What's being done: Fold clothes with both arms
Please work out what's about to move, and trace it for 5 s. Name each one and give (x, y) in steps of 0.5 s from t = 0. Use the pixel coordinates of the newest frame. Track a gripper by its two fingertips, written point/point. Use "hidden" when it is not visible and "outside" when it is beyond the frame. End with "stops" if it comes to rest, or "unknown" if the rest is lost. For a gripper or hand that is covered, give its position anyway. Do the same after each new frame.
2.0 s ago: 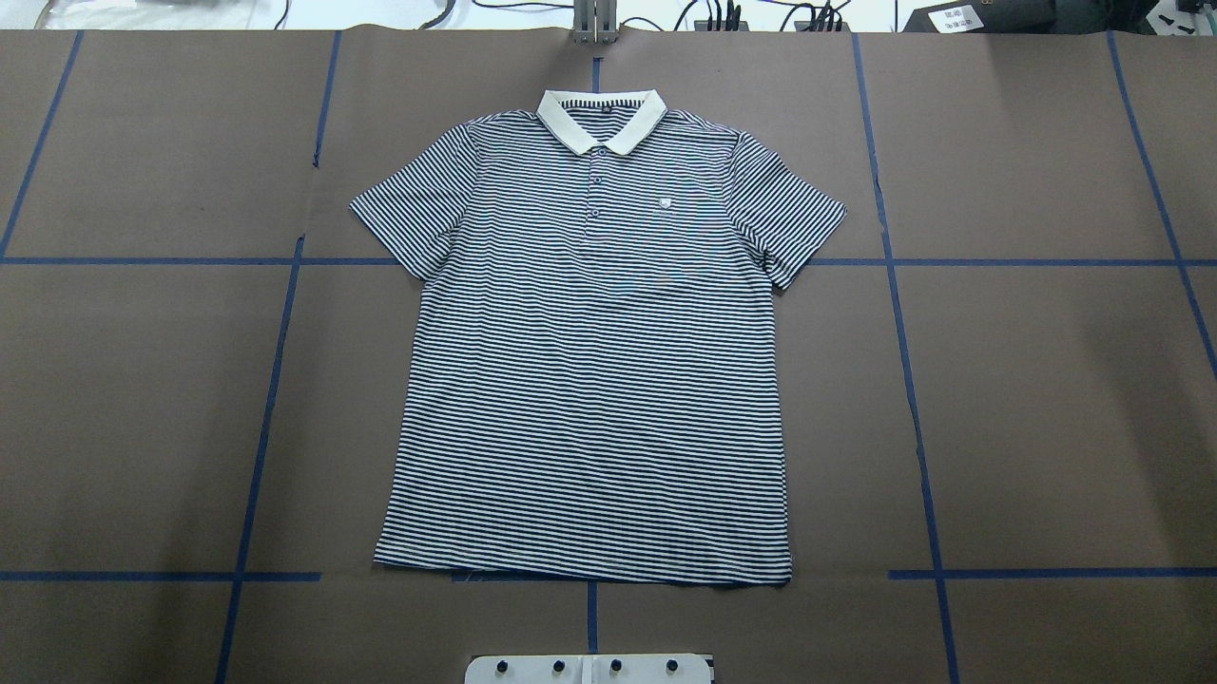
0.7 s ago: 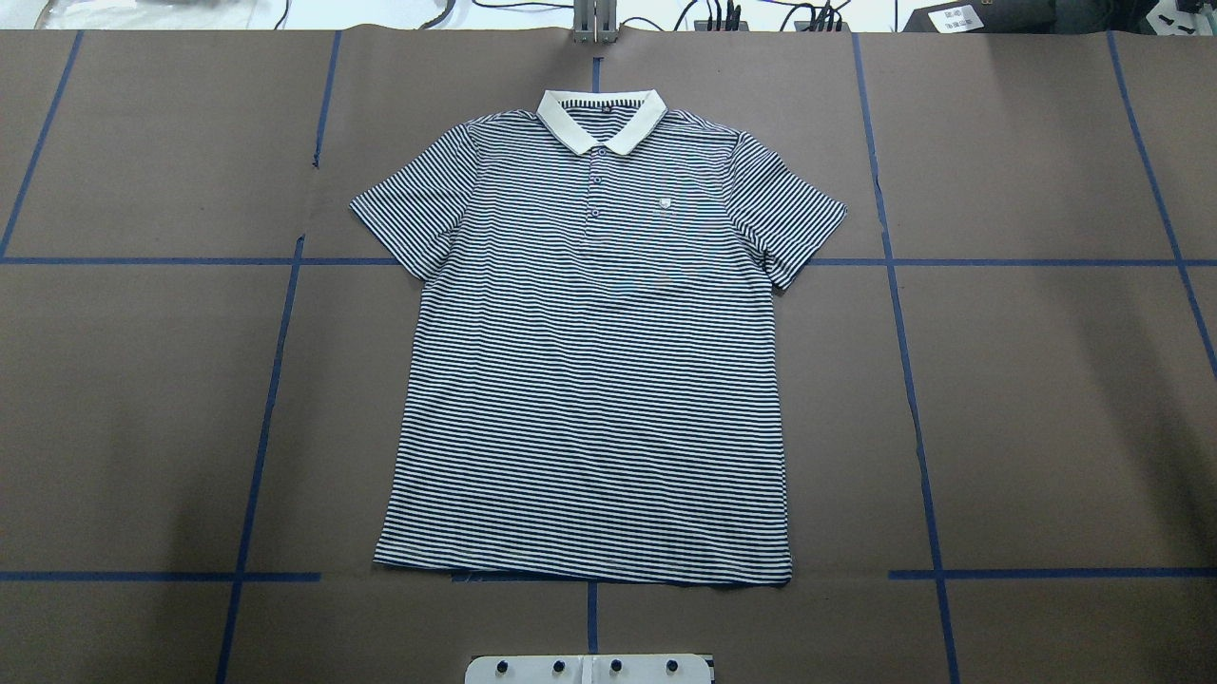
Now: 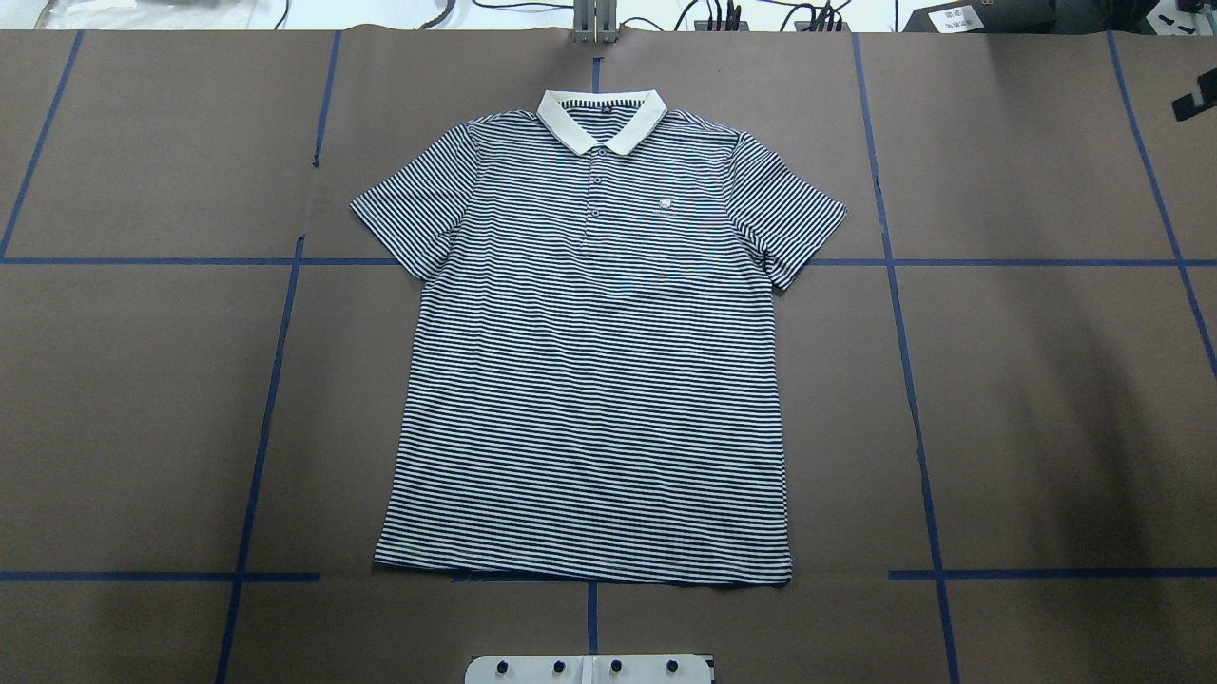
robot's right gripper: (1180, 116)/outside (955, 129)/(1016, 134) (823, 173)/(858, 178) (817, 194)/(848, 198) (826, 199)/(854, 202) (825, 205)/(852, 207) (835, 210)/(837, 210) (820, 192)/(820, 192) (731, 170)/(732, 170) (673, 183)/(673, 183) (648, 193)/(669, 198)

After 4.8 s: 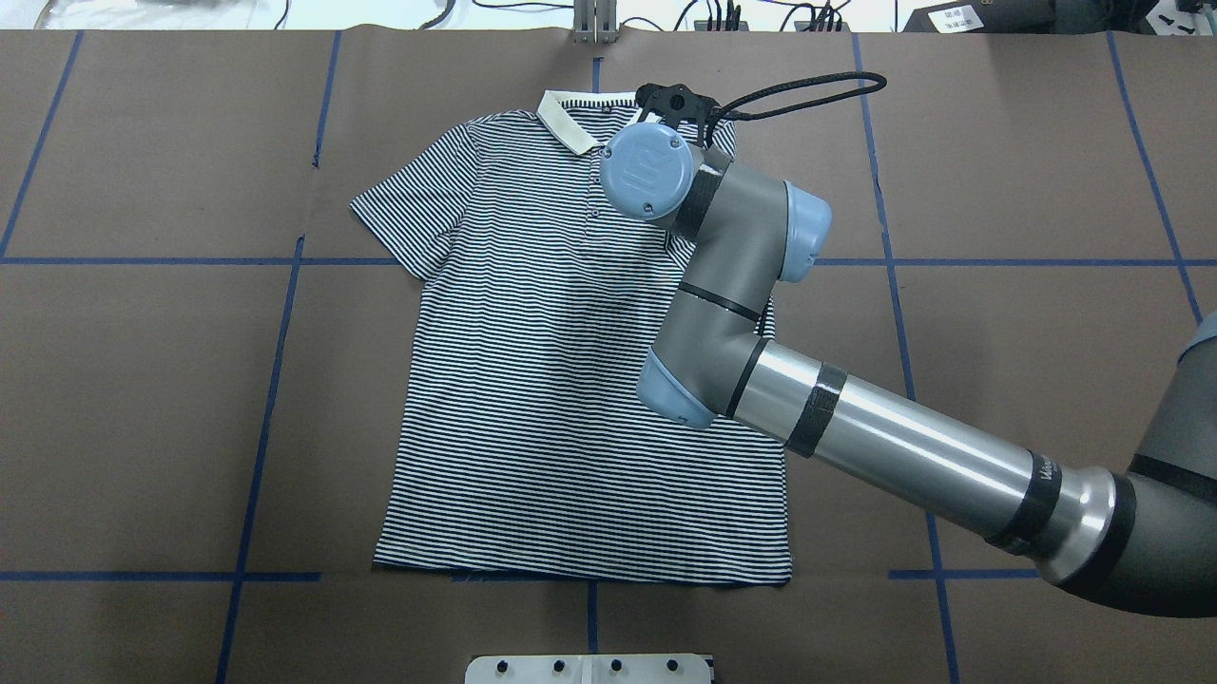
robot's left gripper: outside outside outside/(54, 130) (206, 138)/(256, 142) (300, 152)/(346, 154) (337, 184)/(381, 188) (347, 198)/(384, 201) (348, 200)/(381, 202) (349, 202)/(379, 204) (363, 202)/(373, 202) (397, 184)/(398, 184)
robot's right gripper: (662, 197)/(665, 197) (648, 160)/(696, 166) (777, 96)/(849, 93) (959, 91)/(1030, 79) (994, 95)/(1065, 83) stops

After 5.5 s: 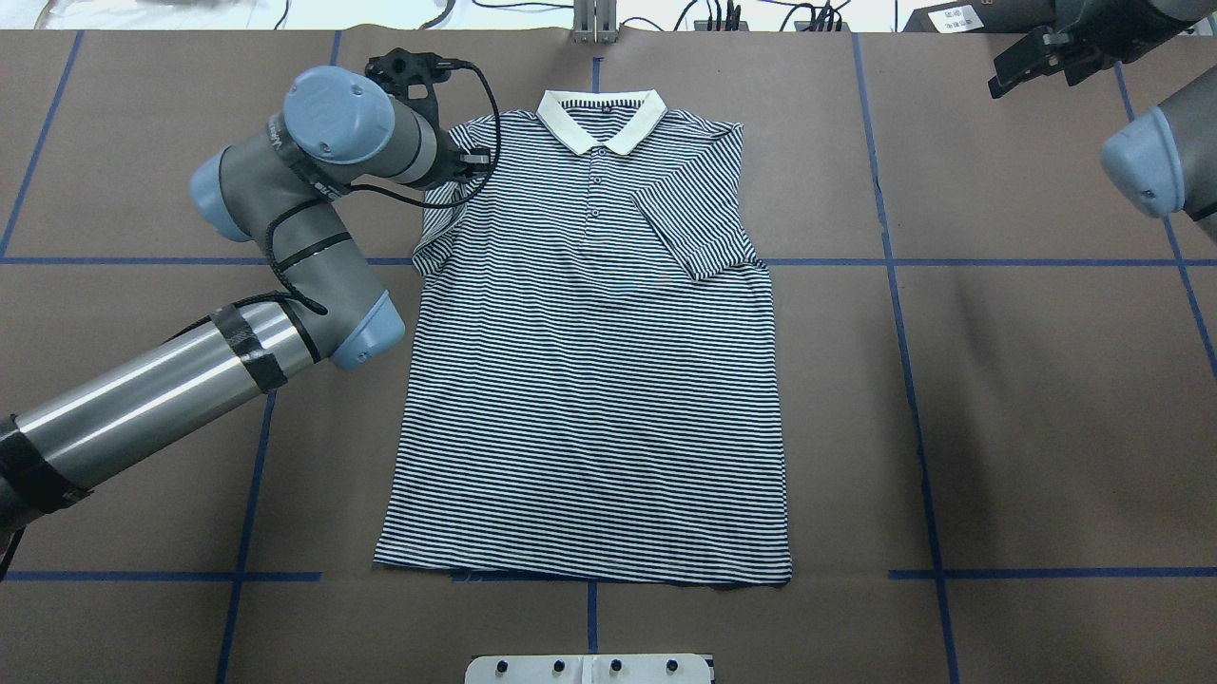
robot's left gripper: (464, 177)/(465, 177) (516, 193)/(517, 193) (524, 200)/(549, 201) (475, 215)/(541, 219) (415, 293)/(484, 300) (384, 441)/(452, 441) (386, 531)/(422, 528) (382, 550)/(417, 548) (379, 550)/(413, 547) stops
robot's right gripper: (992, 92)/(1063, 80) (992, 91)/(1062, 79) (986, 90)/(1056, 78) (914, 124)/(987, 123) (824, 296)/(900, 305) (782, 440)/(855, 453) (778, 453)/(852, 466) stops

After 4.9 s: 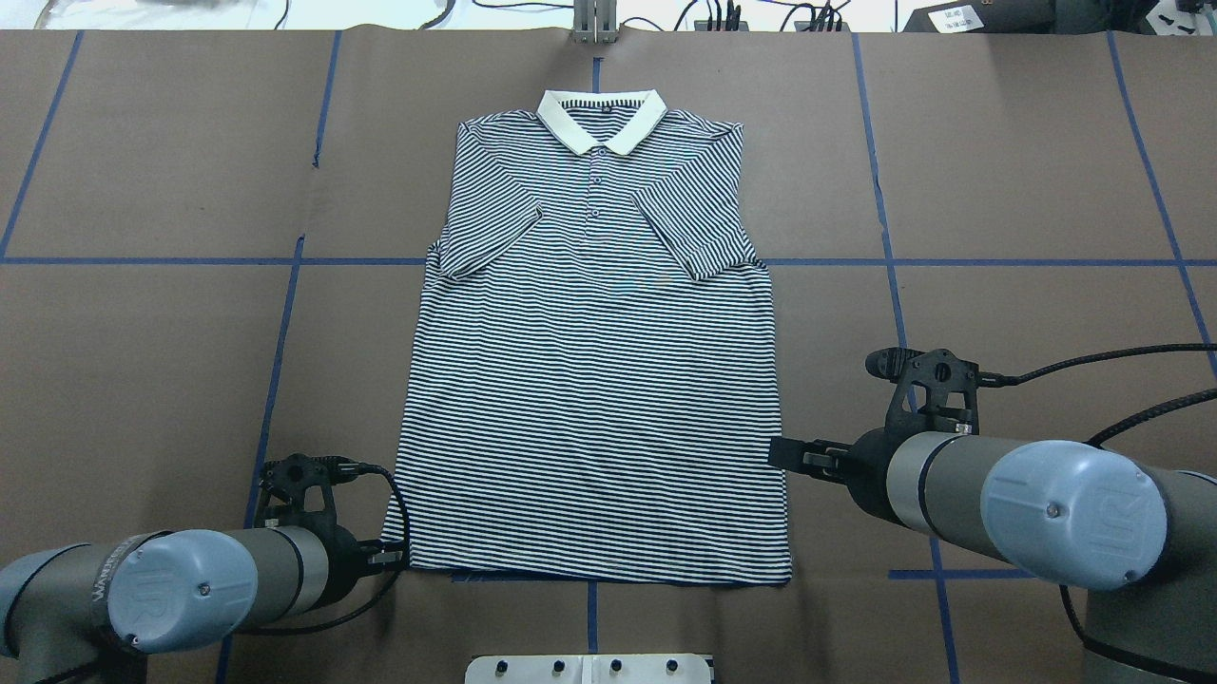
striped polo shirt: (591, 352) (591, 352) (593, 352) (596, 352) (597, 352) (597, 352) (597, 352) (597, 352) (597, 352) (597, 352) (598, 389)
robot's left gripper: (370, 552)/(406, 549) (394, 555)/(397, 555) (406, 555)/(407, 555) (421, 555)/(422, 555) (426, 555)/(427, 555) (425, 555)/(426, 555) (425, 555)/(426, 555) (426, 555)/(427, 555) (426, 555)/(427, 555) (428, 555)/(429, 554) (407, 579)/(408, 579)
robot's right gripper: (778, 450)/(853, 463) (779, 451)/(852, 463) (779, 473)/(837, 488) (760, 518)/(808, 530) (752, 537)/(796, 547) (757, 547)/(801, 557) (763, 553)/(794, 560) (764, 554)/(795, 561) (769, 556)/(786, 560) (780, 553)/(780, 553) (828, 542)/(828, 542)

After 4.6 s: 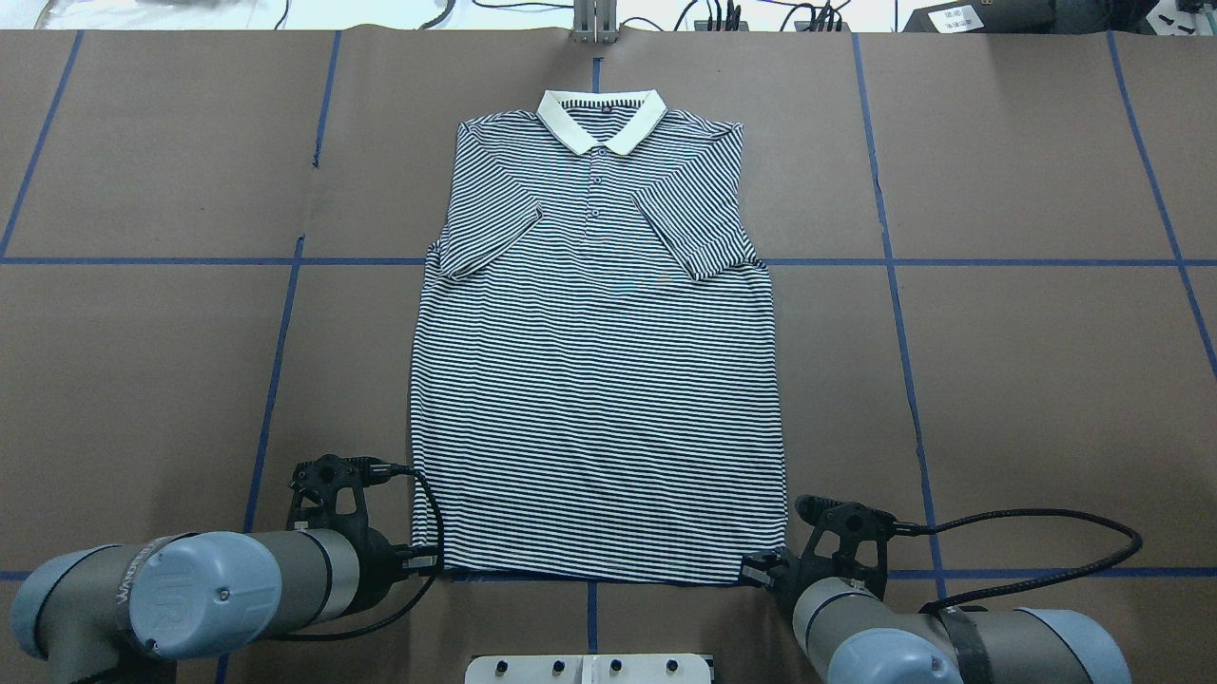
striped polo shirt: (597, 352) (599, 402) (596, 379) (593, 349) (592, 334) (592, 319) stops
robot's left gripper: (428, 556)/(429, 556) (383, 595)/(384, 595) (347, 577)/(348, 577) (365, 341)/(367, 341) (382, 223)/(383, 223) (401, 204)/(402, 204) (401, 217)/(402, 217) (402, 224)/(412, 225) (377, 238)/(442, 246) (379, 371)/(441, 371) (407, 425)/(440, 422)
robot's right gripper: (786, 550)/(787, 550) (848, 549)/(849, 549) (892, 537)/(893, 537) (833, 332)/(834, 332) (780, 229)/(781, 229) (748, 196)/(748, 196) (757, 202)/(757, 202) (754, 198)/(767, 200) (748, 177)/(811, 179) (762, 183)/(827, 185) (766, 179)/(832, 182)

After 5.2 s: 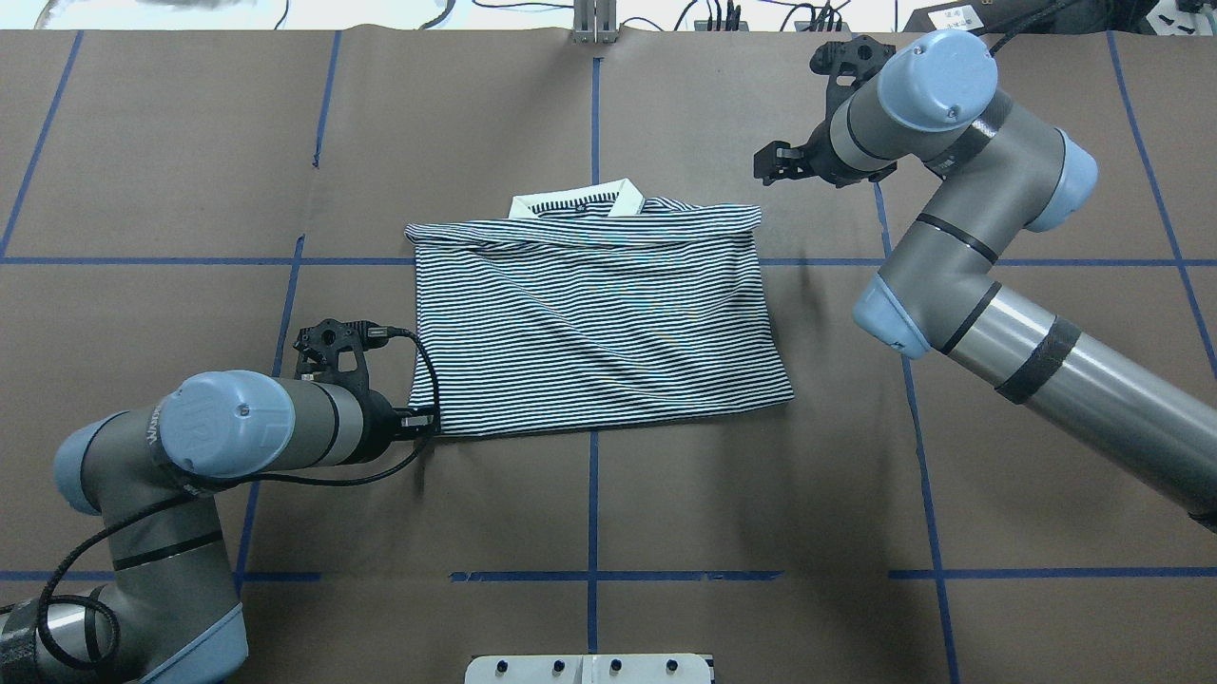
striped polo shirt: (593, 315) (593, 315) (592, 315) (565, 300) (512, 258) (473, 233) stops
robot's left gripper: (406, 427)/(439, 424) (409, 429)/(438, 427) (420, 423)/(421, 423) (360, 323)/(362, 323) (343, 166)/(344, 167) (318, 111)/(330, 113) (270, 85)/(329, 102) stops
robot's right gripper: (767, 179)/(832, 182) (768, 180)/(834, 182) (769, 180)/(835, 182) (770, 181)/(836, 183) (771, 181)/(836, 183) (761, 180)/(827, 186) (678, 155)/(737, 176) (606, 166)/(646, 188) (598, 187)/(637, 209) (600, 196)/(634, 217) (592, 195)/(617, 213)

